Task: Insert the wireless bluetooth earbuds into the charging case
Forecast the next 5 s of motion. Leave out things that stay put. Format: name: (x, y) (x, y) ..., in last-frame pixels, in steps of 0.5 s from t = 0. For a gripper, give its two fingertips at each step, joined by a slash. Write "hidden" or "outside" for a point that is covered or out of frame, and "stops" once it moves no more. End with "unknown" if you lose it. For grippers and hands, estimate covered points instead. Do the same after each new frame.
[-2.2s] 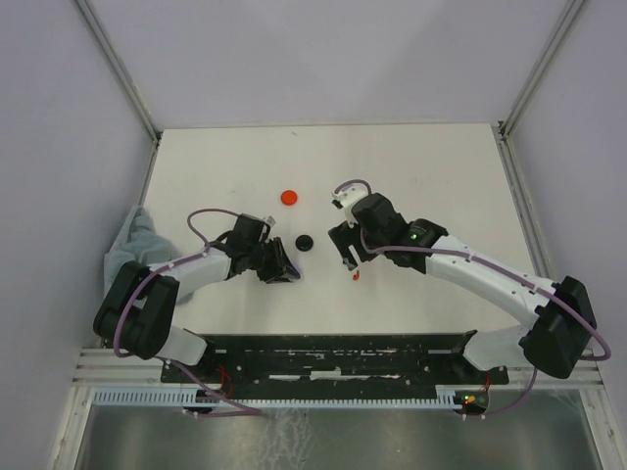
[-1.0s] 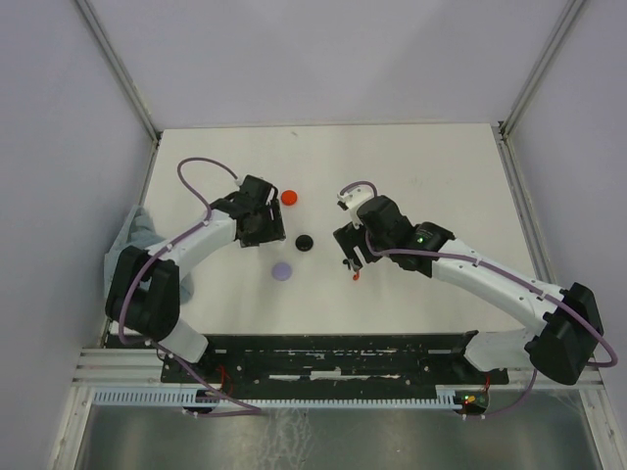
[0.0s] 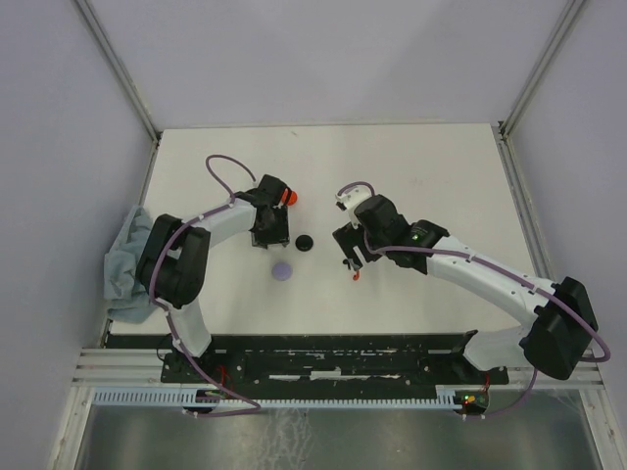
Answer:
white charging case: (277, 244) hidden (294, 222) (304, 216) (310, 215) (313, 214) (327, 209) (326, 212) (326, 226) stops
robot's left gripper: (267, 247)/(284, 245) (270, 232)/(286, 233) (285, 226)/(297, 217) (305, 221)/(309, 206) (316, 217)/(319, 202) (317, 220)/(320, 203) (293, 212)/(304, 200) (313, 217)/(324, 234) (325, 231)/(327, 249) (327, 231)/(328, 241) (327, 230)/(328, 240)
robot's right gripper: (350, 255)/(375, 236) (348, 255)/(373, 237) (329, 236)/(354, 222) (306, 221)/(327, 210) (311, 212)/(326, 205) (315, 211)/(320, 209) (328, 213)/(333, 210) (329, 215)/(333, 210) (332, 229)/(334, 223) (330, 234)/(331, 228) (328, 233)/(330, 227)

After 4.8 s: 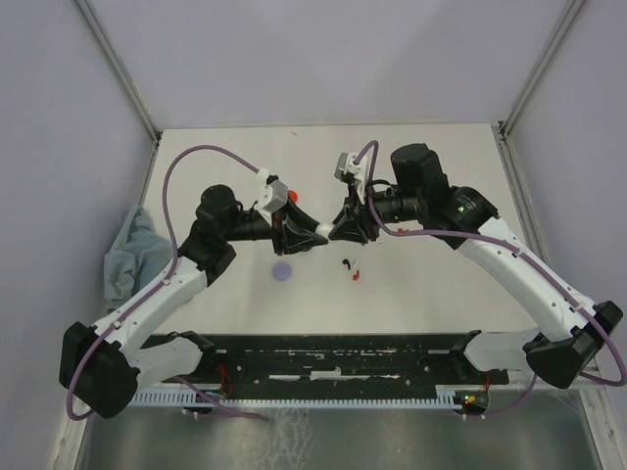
white charging case: (324, 230) (322, 228) (322, 228) (322, 228) (322, 228) (321, 231) (320, 236) (312, 234) (300, 229) (292, 226) (283, 223)
robot's left gripper: (327, 231)/(328, 241) (328, 228)/(328, 240) (328, 227)/(329, 243) (329, 229)/(329, 243) (329, 232)/(330, 240) (328, 236)/(329, 243) (323, 242)/(323, 249) (318, 239)/(320, 247) (287, 225)/(292, 230) (281, 225)/(286, 231) (281, 225)/(286, 231)
robot's right gripper: (329, 234)/(330, 228) (327, 232)/(329, 226) (327, 231)/(328, 225) (327, 230)/(329, 224) (327, 230)/(329, 224) (328, 235)/(330, 223) (328, 234)/(333, 218) (330, 226)/(343, 207) (352, 240)/(370, 227) (370, 243)/(384, 233) (372, 240)/(381, 234)

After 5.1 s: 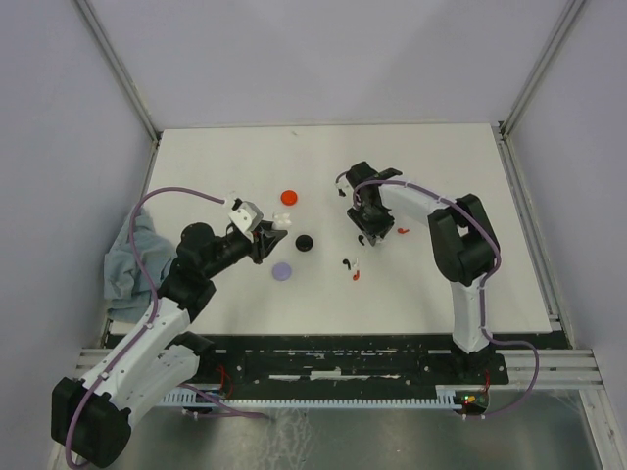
white charging case: (281, 222) (283, 223) (288, 221) (293, 212) (292, 210) stops
white earbud: (380, 240) (379, 241) (374, 232) hidden hidden (295, 203) (294, 203) stops
robot's left gripper: (281, 225)/(286, 231) (283, 227)/(288, 233) (289, 225)/(293, 231) (294, 215)/(298, 222) (296, 210)/(300, 217) stops
robot's right gripper: (374, 243)/(382, 237) (377, 243)/(380, 241) (372, 233)/(375, 231) (355, 203)/(358, 203) (318, 200)/(321, 199) (298, 197)/(300, 196) (294, 198)/(296, 197) (294, 201)/(296, 200) (291, 198)/(293, 197) (289, 200)/(293, 199) (298, 202)/(305, 200)

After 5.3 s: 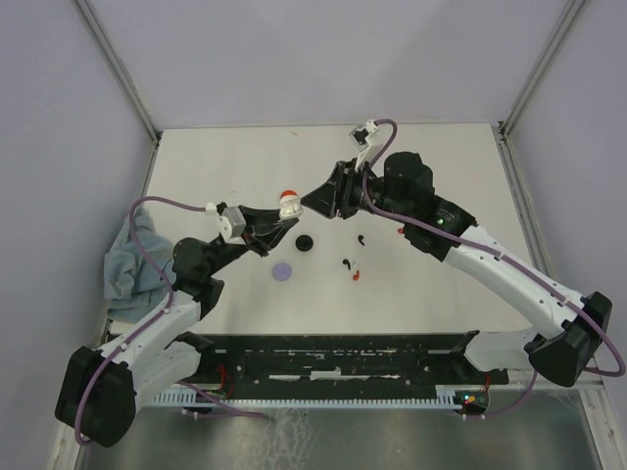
white charging case: (290, 208) (292, 211) (293, 213) (293, 215) (293, 217) (294, 219) (298, 222) (299, 224) (300, 225) stops
white earbud: (293, 210) (294, 213) (295, 215) (295, 217) (295, 218) (296, 220) (300, 224) (301, 226) (302, 227) stops
robot's left gripper: (293, 210)/(297, 217) (294, 214)/(298, 221) (295, 215)/(299, 223) (296, 217)/(300, 224) (296, 218)/(300, 225) (297, 218)/(300, 225) (299, 222)/(303, 230) (302, 224)/(305, 232) (304, 226)/(306, 234) stops
robot's right gripper: (302, 200)/(311, 196) (300, 207)/(308, 205) (301, 215)/(308, 214) (298, 214)/(302, 213) (298, 215)/(301, 215) (302, 213)/(304, 213) (307, 213)/(308, 212) (304, 219)/(306, 218) (304, 222)/(305, 221) (306, 222)/(307, 221) (304, 227)/(305, 226)

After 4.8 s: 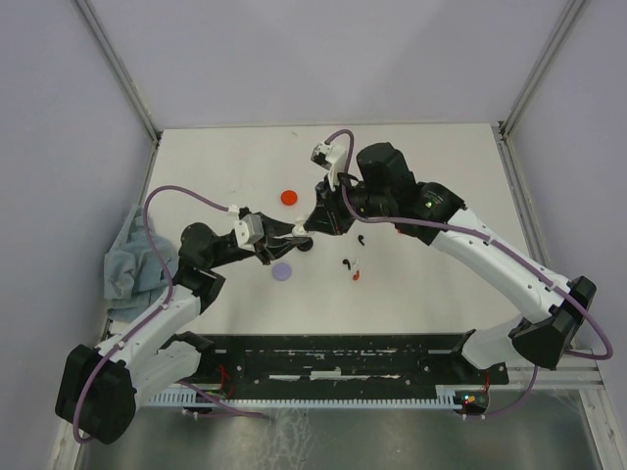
white charging case: (301, 228) (302, 230) (302, 229) (301, 226) (302, 219) (302, 217) (301, 217) (300, 217) (297, 211) (276, 206) (272, 209)
white earbud: (303, 230) (303, 232) hidden hidden (303, 221) (303, 220) (302, 220) hidden (299, 212) (279, 208) (275, 211)
robot's left gripper: (305, 228)/(308, 236) (308, 230)/(310, 238) (311, 230)/(312, 238) (311, 227)/(313, 235) (307, 220)/(310, 227) (306, 218)/(309, 226) (306, 218)/(309, 225) (308, 219)/(310, 226) (301, 216)/(305, 221) (274, 212)/(280, 216) (273, 213)/(279, 218)
robot's right gripper: (305, 225)/(306, 224) (303, 228)/(305, 226) (299, 234)/(302, 227) (295, 231)/(299, 221) (306, 228)/(314, 215) (304, 230)/(314, 218) (299, 234)/(307, 223) (292, 231)/(299, 221) (304, 229)/(313, 217) (338, 251)/(351, 242) (356, 259)/(365, 252)

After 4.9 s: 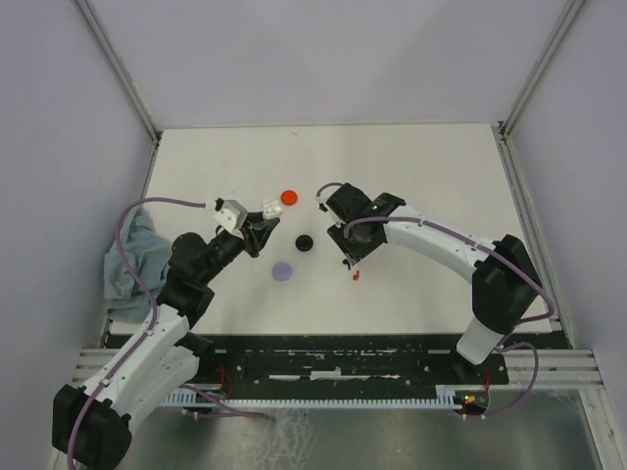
robot's left gripper: (272, 213)/(278, 218) (274, 214)/(279, 219) (275, 214)/(281, 219) (277, 215)/(282, 220) (277, 215)/(283, 220) (277, 215)/(283, 220) (277, 216)/(283, 221) (278, 217)/(283, 222) (280, 217)/(285, 224) (286, 219)/(291, 227) (287, 213)/(291, 221)
robot's right gripper: (353, 260)/(364, 252) (353, 258)/(362, 252) (358, 255)/(366, 250) (368, 265)/(376, 261) (355, 259)/(361, 252) (351, 263)/(356, 256) (354, 267)/(357, 262) (356, 265)/(358, 262) (348, 233)/(351, 231) (328, 200)/(331, 198) (299, 199)/(302, 197)

